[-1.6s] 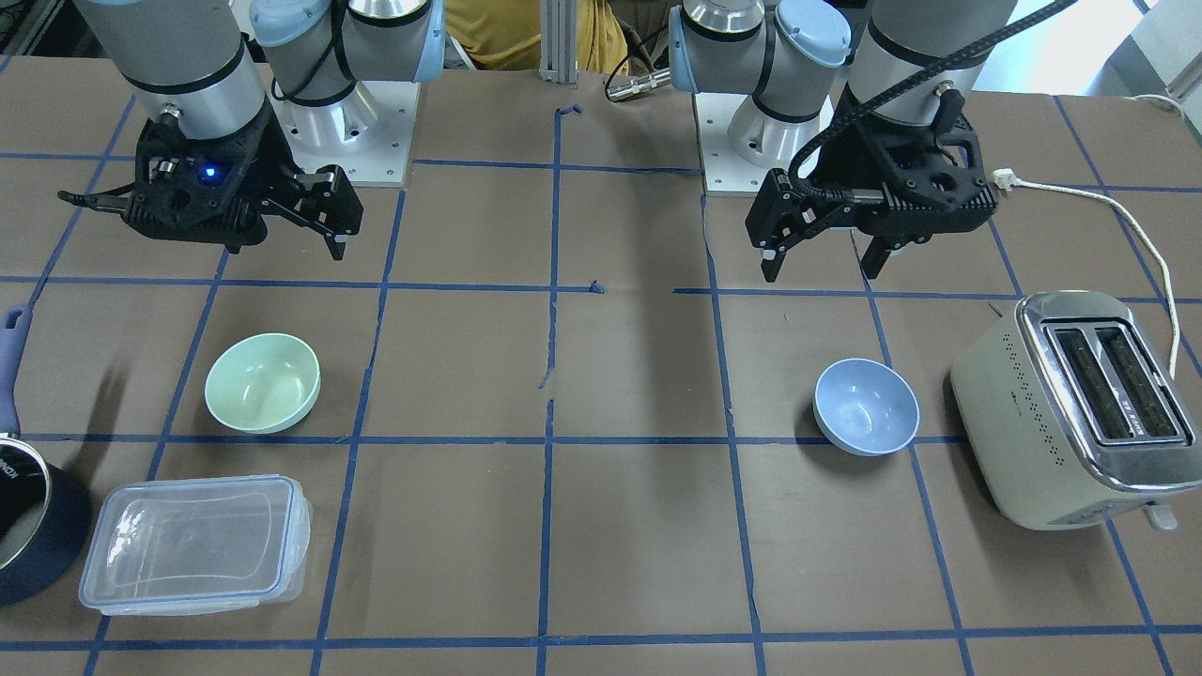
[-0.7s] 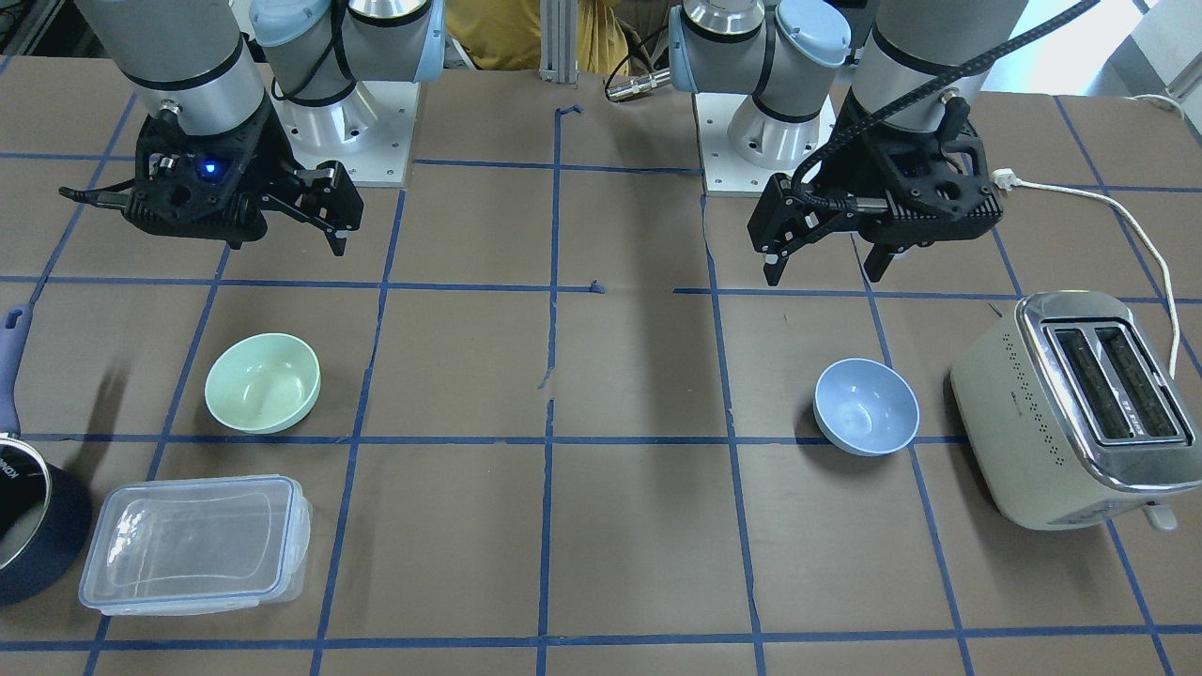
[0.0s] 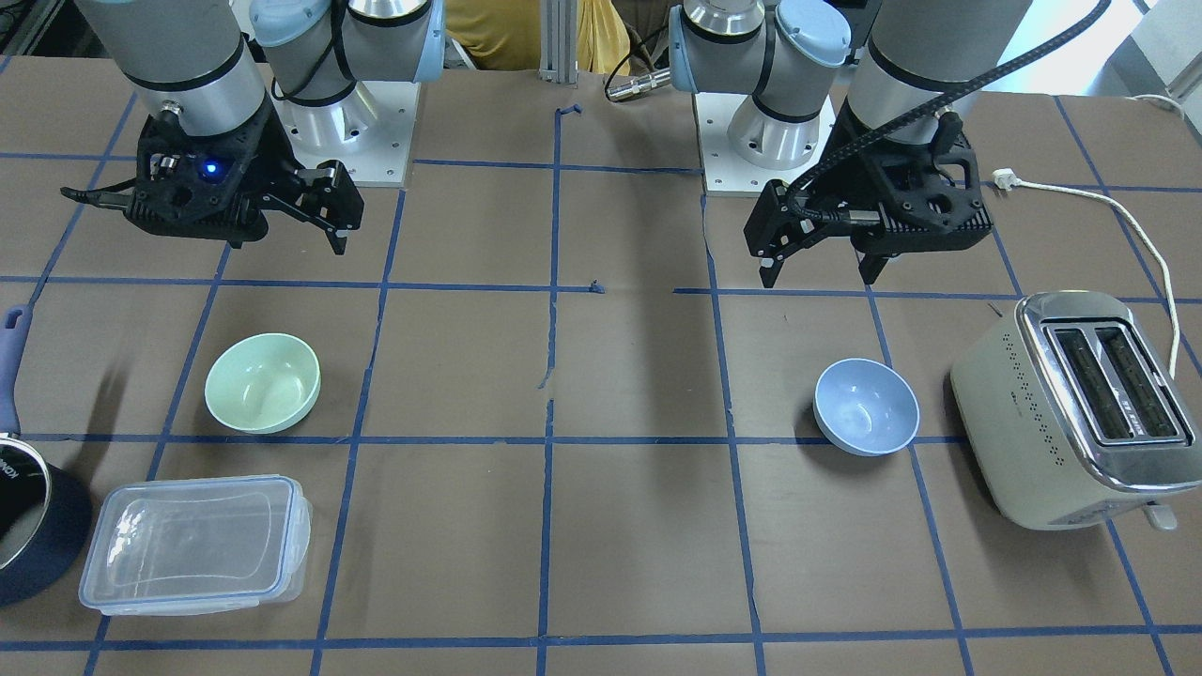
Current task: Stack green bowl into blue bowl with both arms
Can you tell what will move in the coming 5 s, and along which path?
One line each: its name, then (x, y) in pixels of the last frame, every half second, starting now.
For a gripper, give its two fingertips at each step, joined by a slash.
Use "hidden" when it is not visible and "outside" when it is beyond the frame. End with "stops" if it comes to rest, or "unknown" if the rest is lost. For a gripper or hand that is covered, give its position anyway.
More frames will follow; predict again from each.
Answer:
blue bowl: (866, 407) (866, 407) (866, 407) (866, 407) (866, 407) (866, 407) (866, 407) (865, 407) (848, 404) (809, 398) (681, 404)
robot's left gripper: (866, 272)/(774, 278) (866, 271)/(774, 277) (886, 277)/(795, 282) (953, 311)/(869, 313) (970, 351)/(893, 347) (959, 386)/(890, 380) (939, 392)/(891, 389) (929, 398)/(886, 396) (901, 401)/(895, 401) (862, 398)/(859, 398) (742, 402)/(738, 402)
robot's right gripper: (339, 248)/(246, 242) (338, 249)/(244, 242) (338, 249)/(244, 242) (333, 250)/(239, 244) (313, 259)/(220, 250) (309, 301)/(218, 292) (328, 348)/(245, 340) (338, 372)/(263, 366) (347, 377)/(275, 373) (348, 385)/(276, 386) (332, 387)/(268, 389)

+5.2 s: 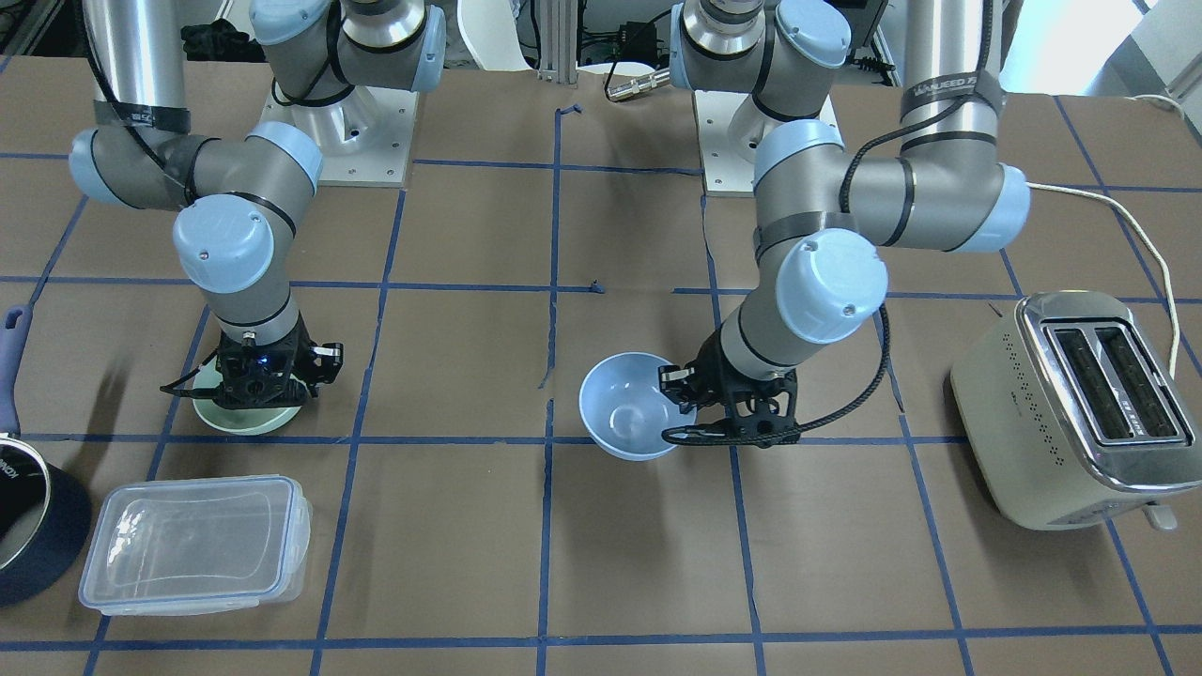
green bowl: (250, 385) (230, 386) (211, 387) (219, 367) (298, 351) (378, 348) (460, 351) (514, 354) (522, 357) (531, 359) (537, 365)
blue bowl: (633, 406) (587, 395) (542, 385) stops
robot's left gripper: (693, 399)/(690, 399) (607, 376)/(604, 376) (593, 379)/(589, 380) (641, 395)/(592, 397) (775, 361)/(689, 353) (883, 276)/(787, 269) (880, 275)/(786, 272) (874, 275)/(783, 278) (866, 275)/(776, 277) stops
robot's right gripper: (319, 390)/(277, 392) (291, 394)/(287, 394) (267, 377)/(261, 377) (277, 369)/(271, 369) (358, 362)/(353, 361) (462, 372)/(458, 370) (527, 381)/(523, 378) (559, 397)/(556, 394) (573, 398)/(570, 395) (574, 399)/(571, 396) (578, 408)/(562, 390)

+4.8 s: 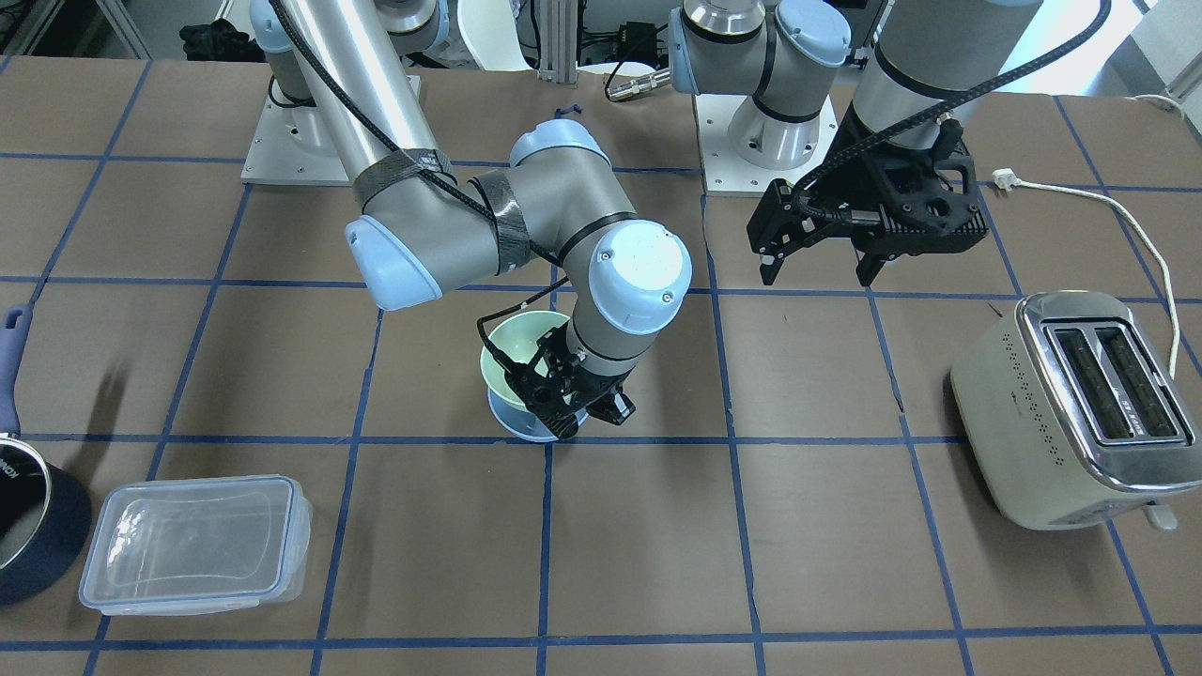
green bowl: (535, 361) (538, 370) (541, 379) stops
robot's right gripper: (573, 401)/(569, 396) (585, 416)/(554, 383) (575, 424)/(526, 382) (517, 400)/(446, 357) (443, 376)/(352, 353) (367, 348)/(272, 333) (313, 300)/(222, 287) (308, 280)/(217, 264) (314, 241)/(223, 227) (320, 215)/(228, 204) (320, 212)/(227, 205)

